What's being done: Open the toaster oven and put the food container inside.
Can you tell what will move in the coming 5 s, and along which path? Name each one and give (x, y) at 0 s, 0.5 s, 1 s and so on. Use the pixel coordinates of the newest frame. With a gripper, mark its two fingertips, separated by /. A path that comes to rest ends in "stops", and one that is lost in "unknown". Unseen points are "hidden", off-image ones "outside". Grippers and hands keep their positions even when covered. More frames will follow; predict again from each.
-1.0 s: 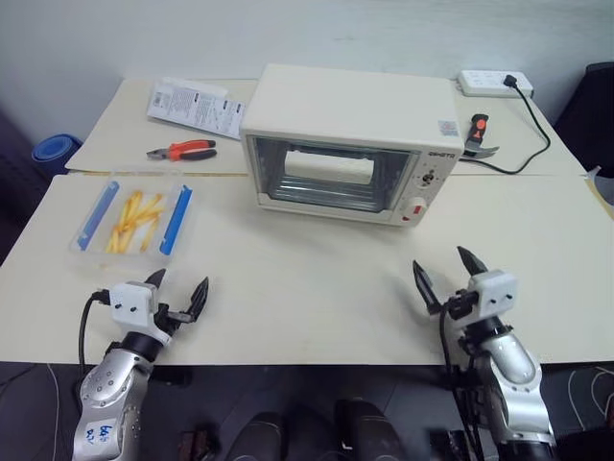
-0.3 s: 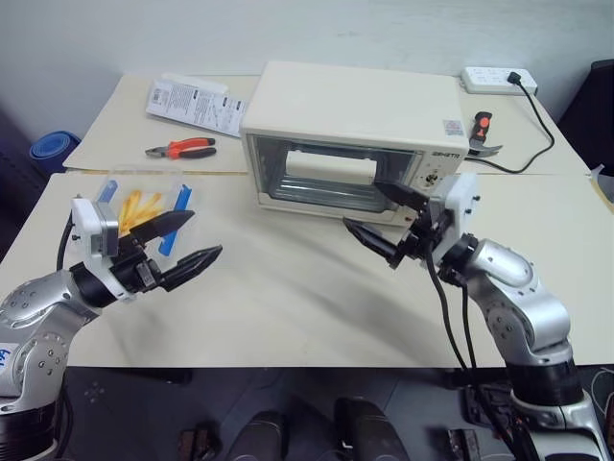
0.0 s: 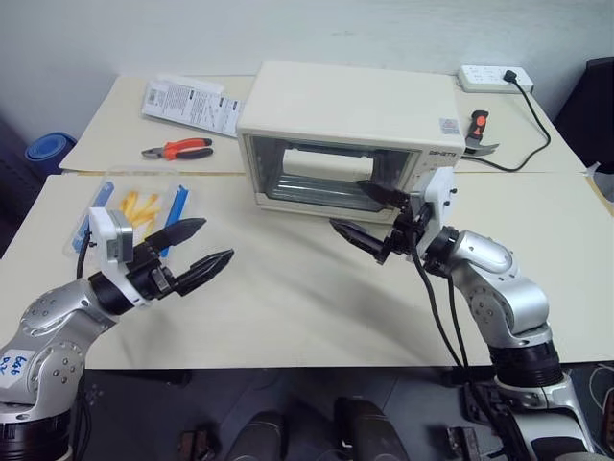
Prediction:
glass toaster oven door with white handle: (329, 178) (329, 178) (325, 186) (322, 223) (319, 248) (325, 247) (329, 247) (323, 248) (319, 248) (323, 248) (316, 248)
clear container of fries with blue clips: (132, 218) (132, 218) (132, 218) (132, 218) (132, 218) (139, 216) (144, 215) (138, 217) (133, 224) (148, 222) (272, 225)
left gripper: (206, 220)/(234, 251) (210, 216)/(237, 250) (204, 207)/(231, 237) (230, 219)/(243, 233) (270, 246)/(272, 249) (150, 292)/(175, 281) (70, 305)/(106, 279) (100, 236)/(112, 245) (104, 249)/(115, 252) (88, 232)/(104, 239) (215, 205)/(216, 222)
right gripper: (329, 220)/(356, 182) (342, 222)/(371, 192) (333, 236)/(363, 198) (357, 288)/(381, 243) (388, 321)/(409, 275) (369, 292)/(390, 243) (354, 270)/(374, 217) (355, 269)/(375, 218) (353, 278)/(373, 228) (355, 279)/(374, 230) (366, 284)/(390, 238)

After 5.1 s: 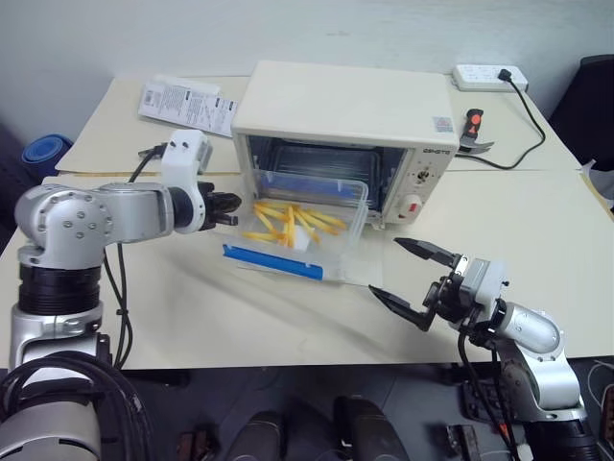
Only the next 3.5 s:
glass toaster oven door with white handle: (315, 248) (315, 248) (315, 248) (314, 248) (311, 247) (306, 245) (306, 224) (319, 175)
clear container of fries with blue clips: (297, 226) (311, 226) (319, 224) (325, 204) (318, 168) (314, 172) (312, 172) (319, 171)
left gripper: (241, 200)/(238, 219) (236, 203)/(238, 218) (233, 212)/(239, 222) (285, 239)/(287, 242) (291, 195)/(293, 198) (217, 223)/(232, 260) (192, 233)/(205, 278) (173, 260)/(198, 296)
right gripper: (368, 285)/(393, 239) (368, 308)/(386, 272) (365, 319)/(372, 297) (358, 251)/(360, 248) (352, 198)/(355, 195) (391, 250)/(393, 247) (370, 244)/(372, 239) (390, 258)/(399, 237)

